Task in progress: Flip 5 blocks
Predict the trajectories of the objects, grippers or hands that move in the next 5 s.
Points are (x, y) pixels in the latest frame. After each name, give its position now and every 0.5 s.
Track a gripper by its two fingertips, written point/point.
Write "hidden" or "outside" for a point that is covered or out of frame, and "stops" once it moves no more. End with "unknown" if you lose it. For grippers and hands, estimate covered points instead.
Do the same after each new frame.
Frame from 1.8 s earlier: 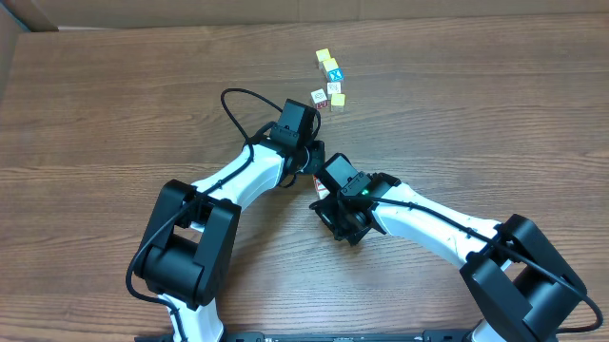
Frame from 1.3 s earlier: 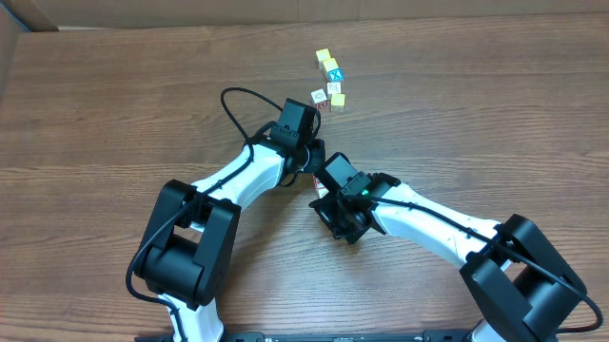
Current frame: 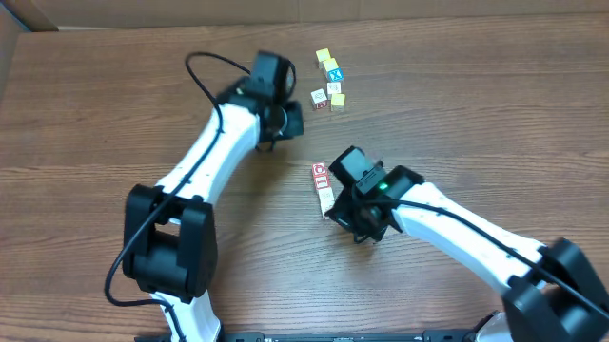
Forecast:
robot's left gripper: (291, 128)/(291, 128) (271, 157)/(271, 157) (300, 185)/(300, 185) (301, 191)/(301, 191) (307, 191)/(307, 191) (311, 191)/(311, 191) (312, 190)/(312, 190) (310, 167)/(310, 167) (306, 156)/(306, 156) (293, 145)/(294, 145) (252, 121)/(252, 121)
robot's right gripper: (346, 224)/(346, 224) (363, 187)/(363, 187) (350, 163)/(350, 163) (341, 155)/(341, 155) (341, 154)/(341, 154) (341, 155)/(341, 155) (341, 155)/(341, 155) (340, 152)/(340, 152) (340, 153)/(340, 153) (352, 168)/(354, 168) (370, 153)/(370, 153)

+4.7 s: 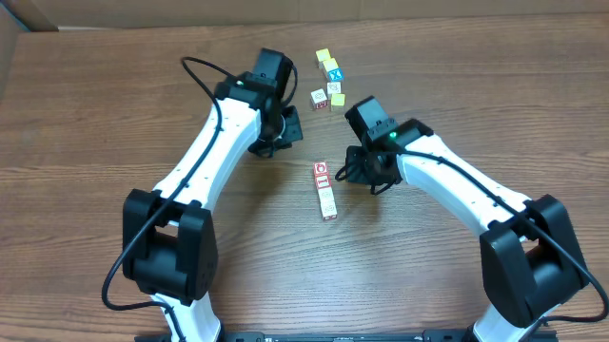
robot's left gripper: (284, 141)/(284, 141) (216, 118)/(221, 115) (183, 140)/(229, 112) stops
robot's right gripper: (360, 174)/(360, 174) (394, 139)/(398, 139) (401, 131)/(448, 139) (401, 132)/(448, 139) (401, 132)/(448, 139) (417, 117)/(469, 125) (481, 135)/(544, 138) (518, 199)/(584, 194) (509, 201)/(569, 196) (517, 211)/(580, 189) (462, 189)/(512, 177)

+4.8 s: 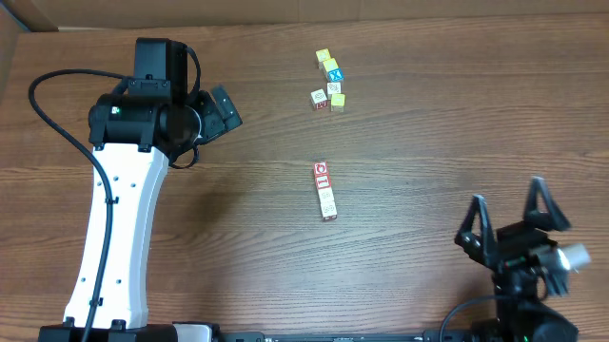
robot's left gripper: (183, 140)/(229, 113) (183, 140)/(229, 113) (183, 140)/(229, 113) (183, 140)/(229, 113) (183, 140)/(229, 113) (183, 140)/(229, 113) (170, 144)/(220, 120) (153, 192)/(209, 169) (178, 214)/(223, 192) (165, 153)/(209, 147) (142, 177)/(192, 182)
robot's right gripper: (477, 195)/(531, 178) (442, 194)/(488, 188) (434, 200)/(485, 187) stops

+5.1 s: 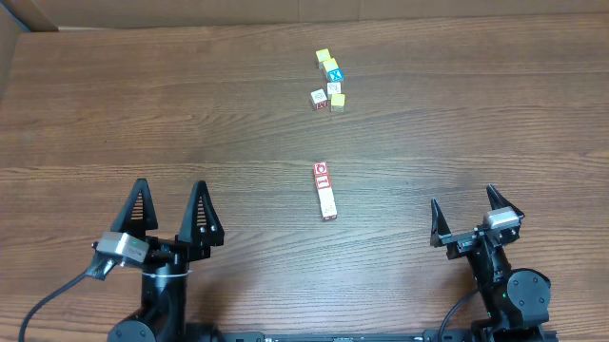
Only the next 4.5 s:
robot's left gripper: (142, 180)/(192, 185) (160, 185)/(207, 191) (183, 202)/(227, 200) stops

